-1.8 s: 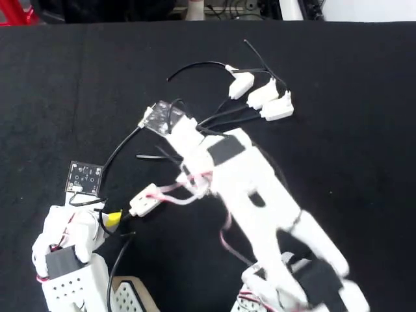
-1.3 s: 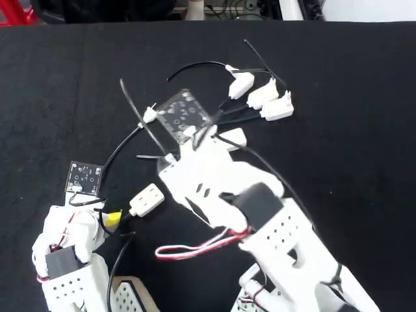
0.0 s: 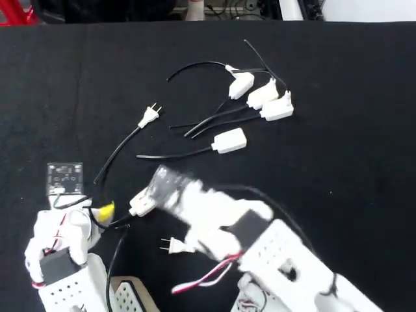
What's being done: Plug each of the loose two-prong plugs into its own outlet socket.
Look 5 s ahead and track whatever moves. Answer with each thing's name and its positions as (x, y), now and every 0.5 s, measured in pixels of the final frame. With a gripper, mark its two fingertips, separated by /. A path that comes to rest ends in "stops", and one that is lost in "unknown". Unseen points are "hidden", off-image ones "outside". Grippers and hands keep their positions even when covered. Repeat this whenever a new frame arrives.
white two-prong plug: (179, 246) (184, 239) (189, 232) (194, 225) (194, 221) (194, 219) (194, 222) (198, 235) (202, 219) (200, 201) (199, 196)
left gripper: (114, 203)/(79, 200) (115, 205)/(81, 201) (116, 207)/(84, 202) (117, 209)/(86, 203) (117, 209)/(86, 203) (117, 209)/(86, 203) (117, 209)/(86, 204) (118, 210)/(86, 204) (118, 210)/(86, 204) (119, 210)/(88, 205) (121, 211)/(90, 205)
right gripper: (187, 244)/(190, 234) (191, 240)/(191, 228) (195, 236)/(192, 221) (198, 232)/(193, 215) (198, 222)/(207, 207) (196, 210)/(223, 204) (195, 215)/(215, 213) (199, 215)/(213, 216) (195, 199)/(209, 197) (191, 189)/(204, 183) (188, 189)/(202, 181)

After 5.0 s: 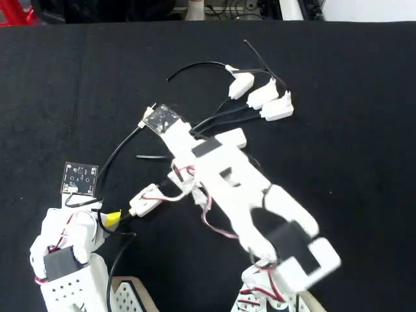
white two-prong plug: (199, 196) (199, 194) (200, 199) (201, 202) (201, 203) hidden (150, 176) (149, 189) (154, 196) (155, 189) hidden
left gripper: (121, 211)/(90, 205) (121, 211)/(90, 205) (121, 211)/(90, 205) (121, 211)/(91, 205) (122, 211)/(91, 205) (122, 211)/(91, 205) (121, 200)/(86, 195) (144, 170)/(97, 170) (134, 162)/(85, 171) (98, 186)/(60, 193) (105, 196)/(68, 197)
right gripper: (188, 189)/(202, 181) (189, 192)/(203, 184) (191, 198)/(205, 189) (192, 200)/(205, 193) (187, 194)/(200, 187) (174, 178)/(185, 170) (147, 185)/(158, 178) (144, 195)/(155, 185) (148, 202)/(159, 192) (150, 196)/(161, 186) (152, 196)/(163, 187)

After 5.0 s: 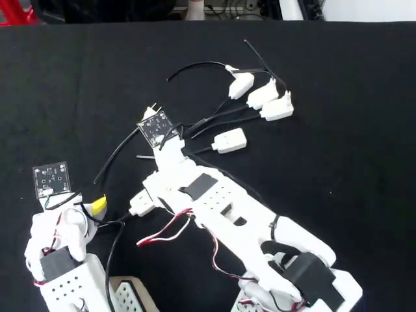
white two-prong plug: hidden hidden hidden hidden (237, 171) (276, 154) (280, 150) stops
white outlet socket: (146, 200) (147, 202) (147, 204) (148, 206) (223, 179) (264, 162) stops
left gripper: (105, 196)/(68, 197) (105, 196)/(68, 197) (105, 196)/(68, 197) (105, 196)/(68, 197) (106, 196)/(69, 197) (134, 192)/(94, 186) (191, 185)/(155, 167) (223, 179)/(201, 156) (239, 164)/(218, 138) (234, 156)/(218, 136) (236, 150)/(222, 132)
right gripper: (152, 196)/(163, 187) (154, 197)/(165, 188) (155, 199)/(166, 190) (157, 201)/(168, 192) (232, 170)/(245, 167) (272, 149)/(288, 151) (285, 140)/(309, 145) (303, 138)/(331, 146) (315, 146)/(342, 154) (317, 149)/(344, 157) (320, 154)/(347, 163)

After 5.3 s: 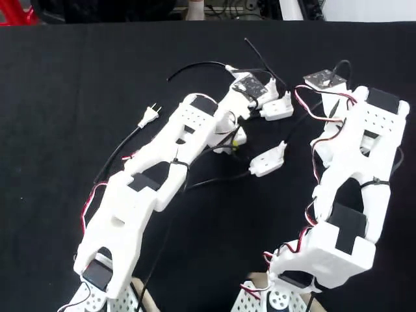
white outlet socket: (229, 139) (216, 149) hidden (146, 209) (145, 221) stops
left gripper: (237, 146)/(226, 131) (222, 157)/(212, 140) (186, 183)/(175, 167) (150, 218)/(140, 200) (146, 234)/(133, 215) (120, 203)/(86, 201) (98, 203)/(63, 203) (99, 207)/(64, 205) stops
right gripper: (320, 155)/(346, 164) (320, 155)/(346, 164) (317, 152)/(345, 159) (275, 148)/(305, 147) (203, 153)/(232, 140) (159, 151)/(188, 138) (132, 135)/(163, 129) (131, 123)/(161, 121) (139, 120)/(161, 119) (131, 127)/(150, 125) (123, 136)/(141, 133)

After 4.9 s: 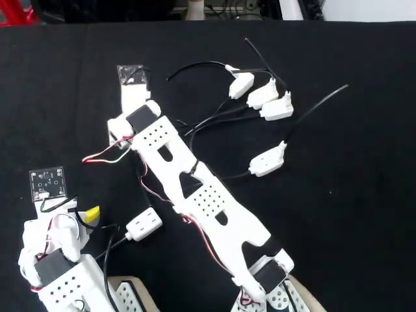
right gripper: (122, 135)/(141, 133) (124, 138)/(141, 134) (126, 141)/(142, 135) (128, 133)/(143, 127) (136, 131)/(150, 125) (140, 134)/(154, 128) (132, 144)/(140, 132) (158, 184)/(158, 171) (193, 231)/(186, 219) (196, 229)/(191, 209) (206, 214)/(226, 200)

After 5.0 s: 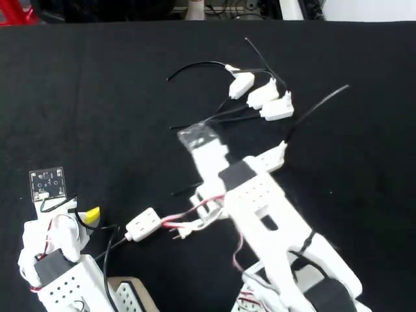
white two-prong plug: (185, 229) (183, 232) (186, 229) (191, 223) (192, 219) (191, 216) (191, 216) (188, 218) (183, 219) (179, 220) (175, 221)
right gripper: (206, 214)/(226, 200) (226, 196)/(245, 190) (221, 180)/(237, 177) (198, 167)/(210, 162) (194, 171)/(206, 162) (192, 188)/(207, 175) (184, 212)/(203, 201) (180, 218)/(197, 208) (177, 220)/(192, 211) (173, 222)/(187, 213) (170, 224)/(183, 214)

